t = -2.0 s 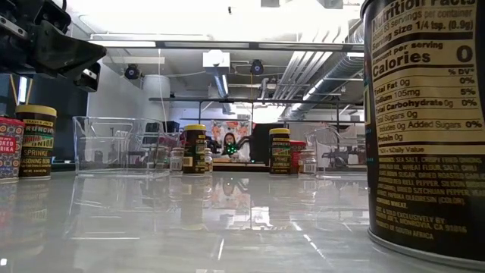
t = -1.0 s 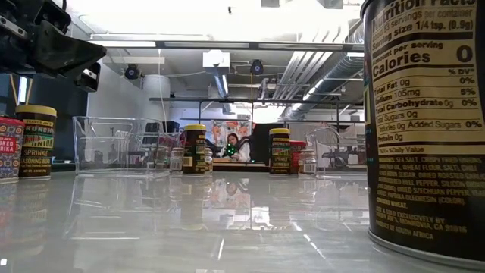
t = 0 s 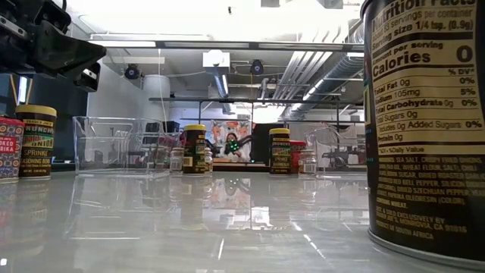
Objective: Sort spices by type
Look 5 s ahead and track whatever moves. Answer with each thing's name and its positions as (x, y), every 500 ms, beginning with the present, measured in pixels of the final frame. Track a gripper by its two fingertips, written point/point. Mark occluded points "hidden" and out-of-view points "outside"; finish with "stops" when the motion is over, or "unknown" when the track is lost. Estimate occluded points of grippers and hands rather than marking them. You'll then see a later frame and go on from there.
brown seasoning can with yellow lid: (35, 142) (35, 142) (35, 142) (35, 142) (35, 142) (35, 142) (35, 142) (35, 142) (34, 142) (33, 142) (45, 142)
robot's left gripper: (104, 51)/(104, 51) (104, 51)/(104, 51) (104, 51)/(104, 51) (104, 51)/(104, 51) (104, 51)/(104, 51) (137, 27)/(135, 17) (113, 58)/(125, 46) (30, 87)/(52, 92) (32, 108)/(55, 113) (24, 114)/(49, 120) (48, 120)/(75, 121)

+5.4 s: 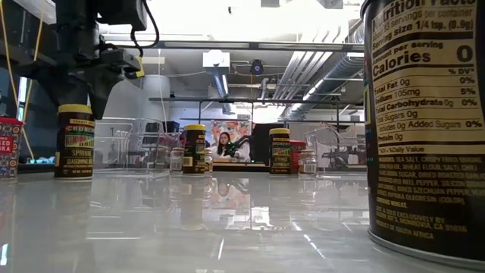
brown seasoning can with yellow lid: (74, 142) (66, 142) (75, 130) (153, 75) (129, 159) (136, 159) (137, 159) (137, 159) (137, 159) (135, 152) (121, 118)
robot's left gripper: (69, 122)/(96, 120) (62, 125)/(87, 123) (69, 113)/(87, 109) (154, 44)/(160, 40) (149, 93)/(150, 93) (146, 97)/(153, 97) (135, 132)/(154, 133) (134, 144)/(153, 147) (130, 159)/(152, 160) (128, 163)/(145, 164) (123, 120)/(137, 118)

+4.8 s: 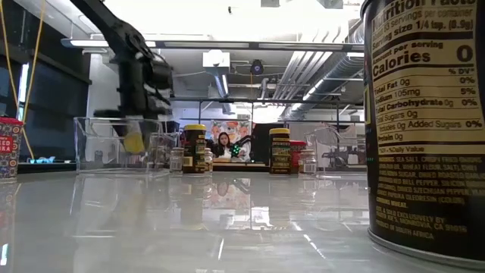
brown seasoning can with yellow lid: (135, 143) (101, 81) (72, 42) (66, 82) (73, 81) (88, 80) (110, 77) (135, 69) (160, 62) (155, 78) (183, 84)
robot's left gripper: (127, 144)/(141, 144) (123, 85)/(135, 76) outside (34, 84)/(22, 66) (45, 77)/(34, 57) (55, 80)/(46, 60) (120, 83)/(119, 67) (143, 84)/(142, 71) (136, 73)/(134, 60) (130, 86)/(128, 76) (164, 96)/(165, 85)
robot's right gripper: (385, 68)/(385, 68) (385, 68)/(385, 68) (385, 68)/(385, 68) (385, 69)/(385, 70) (384, 69)/(384, 69) (377, 28)/(377, 28) (298, 42)/(301, 51) (234, 49)/(231, 58) (219, 50)/(219, 58) (240, 69)/(241, 73) (221, 58)/(221, 58)

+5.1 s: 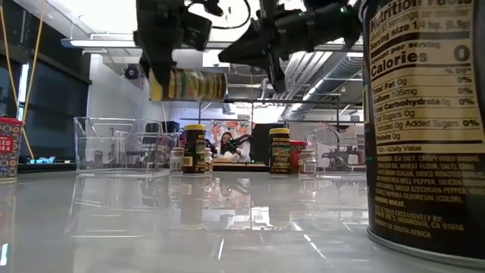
brown seasoning can with yellow lid: (188, 85) (195, 83) (194, 96) (168, 141) (168, 141) (168, 141) (168, 141) (168, 141) (168, 92) (147, 93) (135, 125)
robot's left gripper: (164, 100)/(166, 90) (172, 94)/(174, 83) (196, 85)/(200, 73) (200, 87)/(206, 78) (174, 57)/(176, 46) (181, 81)/(169, 62) (183, 101)/(165, 88) (178, 138)/(165, 135) (180, 97)/(179, 90) (132, 85)/(140, 85) (133, 126)/(145, 127)
robot's right gripper: (220, 56)/(220, 56) (210, 70)/(210, 70) (211, 90)/(211, 90) (211, 97)/(211, 97) (248, 69)/(248, 69) (284, 22)/(284, 22) (288, 28)/(288, 28) stops

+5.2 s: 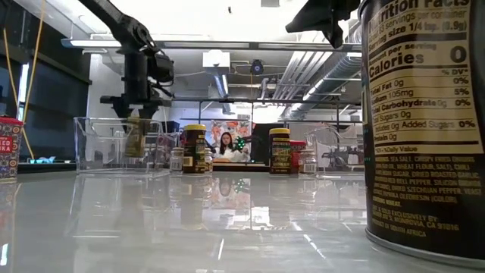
brown seasoning can with yellow lid: (136, 137) (136, 141) (136, 145) (136, 149) stops
brown seasoning can with yellow lid: (194, 149) (194, 149) (194, 149) (194, 149) (194, 149) (194, 149) (194, 149) (193, 149) (192, 149) (178, 133) (161, 113)
robot's left gripper: (129, 133)/(141, 134) (128, 134)/(142, 134) (126, 134)/(144, 134) (126, 119)/(144, 119) (169, 85)/(184, 78) (194, 101)/(206, 96) (191, 126)/(201, 124) (188, 138)/(197, 137) (190, 140)/(197, 139) (196, 90)/(203, 88) (151, 98)/(161, 95)

